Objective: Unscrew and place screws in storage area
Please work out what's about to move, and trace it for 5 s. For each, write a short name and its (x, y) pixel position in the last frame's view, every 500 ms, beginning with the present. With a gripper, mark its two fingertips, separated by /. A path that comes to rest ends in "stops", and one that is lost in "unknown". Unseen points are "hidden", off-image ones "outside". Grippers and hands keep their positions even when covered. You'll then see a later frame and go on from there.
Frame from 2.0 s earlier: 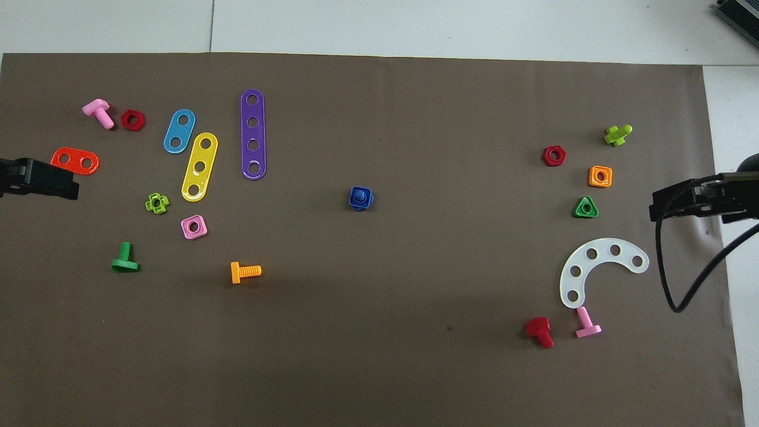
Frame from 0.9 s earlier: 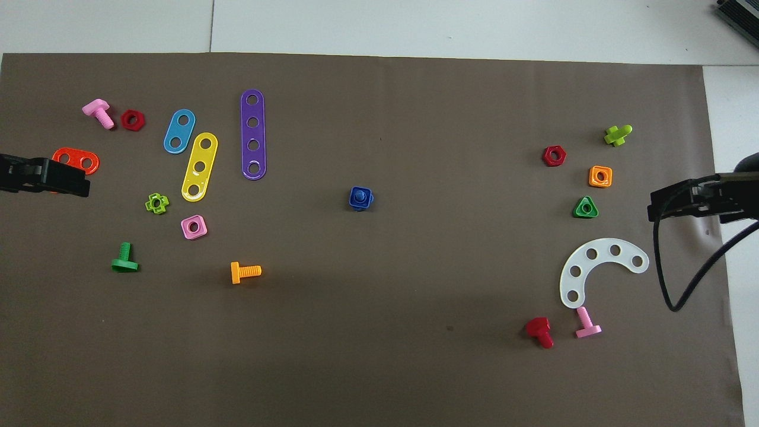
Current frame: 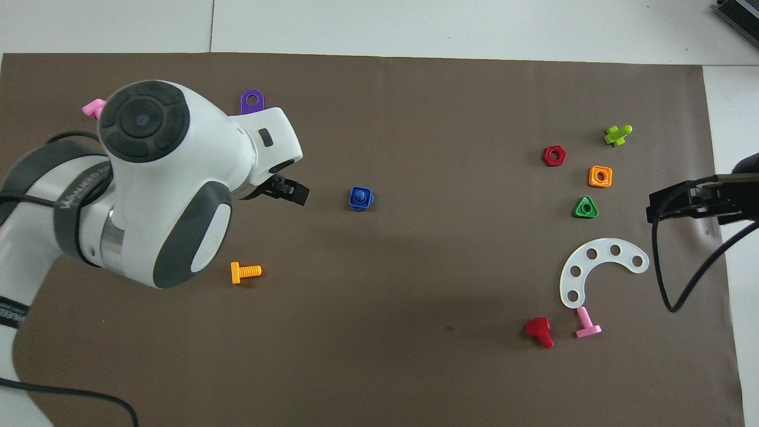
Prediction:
blue square nut: (361, 197) (361, 197) (361, 197) hidden hidden hidden hidden hidden (295, 195) (278, 198) (257, 202)
robot's left gripper: (291, 191)/(242, 174) (351, 195)/(308, 180) (374, 190)/(334, 178) (373, 194)/(335, 183) (371, 195)/(338, 185) (366, 193)/(345, 188) (368, 193)/(349, 189) (364, 185)/(342, 181) (312, 188)/(289, 187) (239, 191)/(217, 193) (230, 199)/(209, 200)
robot's right gripper: (720, 215)/(653, 214) (718, 217)/(651, 216) (719, 219)/(652, 218) (718, 219)/(651, 218) (718, 220)/(651, 218) (716, 221)/(650, 220) (717, 223)/(650, 222) (716, 226)/(650, 224) (716, 218)/(649, 216) (666, 209)/(600, 212) (506, 180)/(448, 180)

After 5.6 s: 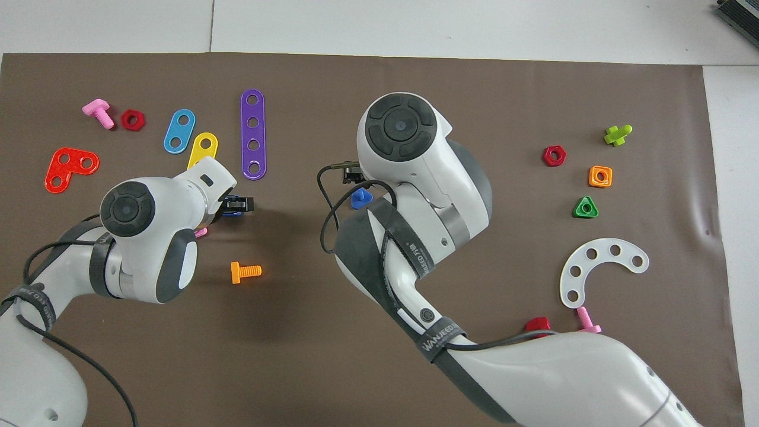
blue screw: (361, 198) hidden hidden hidden hidden hidden hidden hidden (495, 159) (548, 177) (548, 197)
robot's left gripper: (243, 200)/(212, 201) (220, 201)/(175, 199) (130, 193)/(72, 189) (22, 186)/outside (32, 185)/outside (35, 190)/outside (41, 195)/outside (43, 199)/outside stops
robot's right gripper: (411, 178)/(364, 180) (386, 181)/(343, 184) (381, 194)/(344, 197) (378, 192)/(346, 194) (376, 190)/(349, 192) (373, 192)/(353, 194) (367, 193)/(359, 194) (374, 181)/(365, 181) (509, 150)/(498, 149) (561, 176)/(552, 176) (555, 201)/(546, 201)

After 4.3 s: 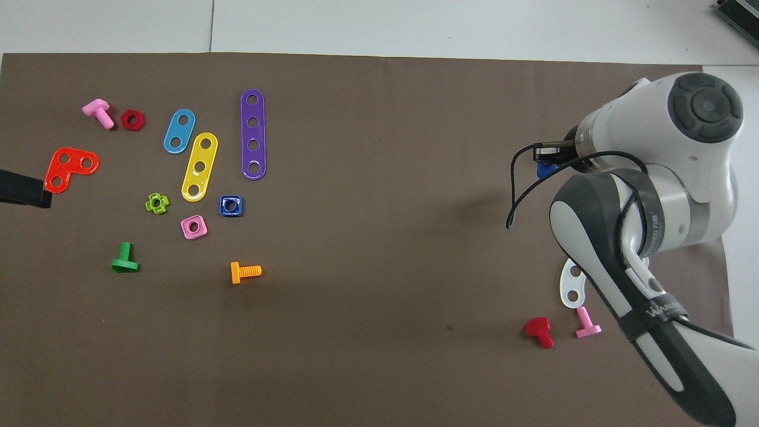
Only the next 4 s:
blue screw: (548, 167) (548, 192) (547, 205) (543, 210) stops
robot's right gripper: (558, 159)/(547, 159) (555, 197)/(546, 197) (559, 204)/(550, 204) (567, 206)/(541, 206) (608, 186)/(561, 184) (682, 171)/(624, 166) (738, 204)/(668, 200) (716, 210)/(651, 208) (741, 216)/(671, 213)

